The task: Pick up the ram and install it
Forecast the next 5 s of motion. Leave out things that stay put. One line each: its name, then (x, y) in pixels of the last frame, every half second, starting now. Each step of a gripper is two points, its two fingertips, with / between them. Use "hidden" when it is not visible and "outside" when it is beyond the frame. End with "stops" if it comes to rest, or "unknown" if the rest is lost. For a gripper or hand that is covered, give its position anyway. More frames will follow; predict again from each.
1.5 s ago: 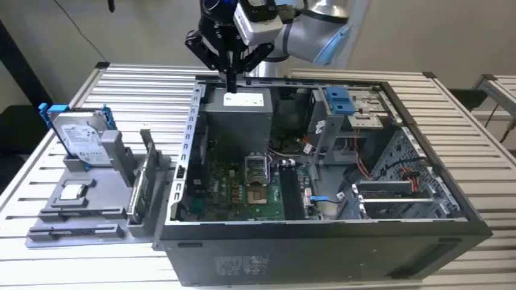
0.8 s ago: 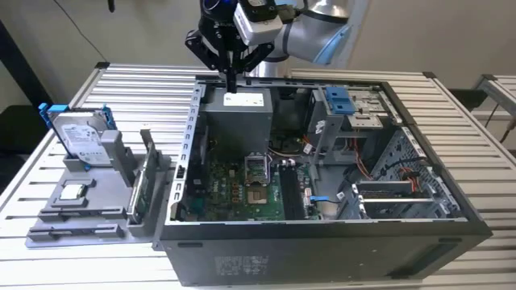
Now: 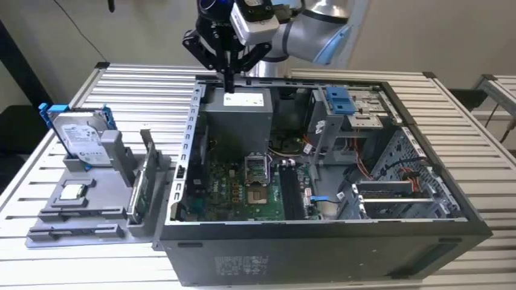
gripper: (231, 91)/(230, 91) (228, 91)/(227, 91) (224, 91)/(224, 91) (220, 91)/(219, 91) (214, 91)/(214, 91) (210, 91)/(210, 91) (205, 91)/(205, 91) (199, 91)/(199, 91) (193, 92)/(192, 92) (187, 92)/(187, 92) (180, 92)/(180, 92)

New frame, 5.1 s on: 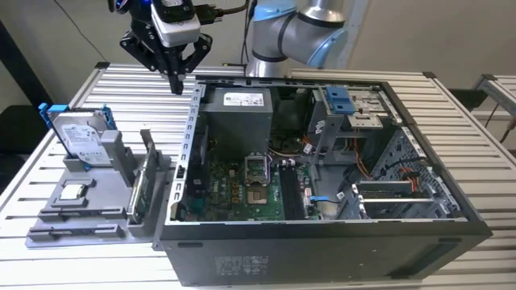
gripper: (179, 92)/(179, 92) (173, 92)/(172, 92) (166, 92)/(166, 92) (159, 93)/(159, 92) (152, 93)/(152, 93) (146, 93)/(145, 93) (140, 93)/(139, 93) (134, 93)/(134, 93) (125, 94)/(125, 94) (115, 94)/(114, 94) (103, 94)/(102, 94)

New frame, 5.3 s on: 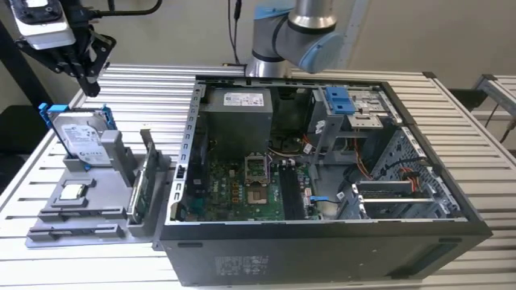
gripper: (94, 95)/(94, 95) (82, 95)/(82, 95) (74, 95)/(73, 95) (73, 95)/(73, 95) (73, 96)/(73, 96) (72, 97)/(72, 97) (71, 99)/(71, 98) (70, 100)/(70, 100) (69, 103)/(68, 102) (67, 105)/(67, 105) (66, 107)/(65, 107)

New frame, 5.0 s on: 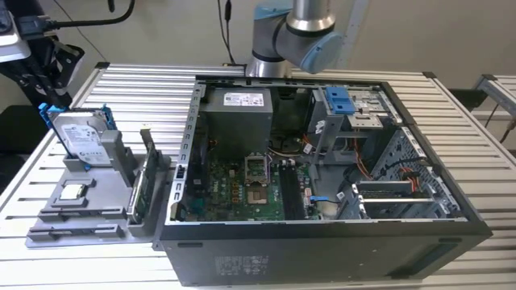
gripper: (66, 107)/(65, 107) (64, 109)/(64, 109) (63, 111)/(62, 111) (61, 114)/(61, 114) (59, 117)/(59, 117) (54, 124)/(54, 124) (48, 134)/(47, 134) (41, 144)/(41, 144) (35, 153)/(35, 153) (31, 159)/(31, 159) (31, 159)/(31, 159)

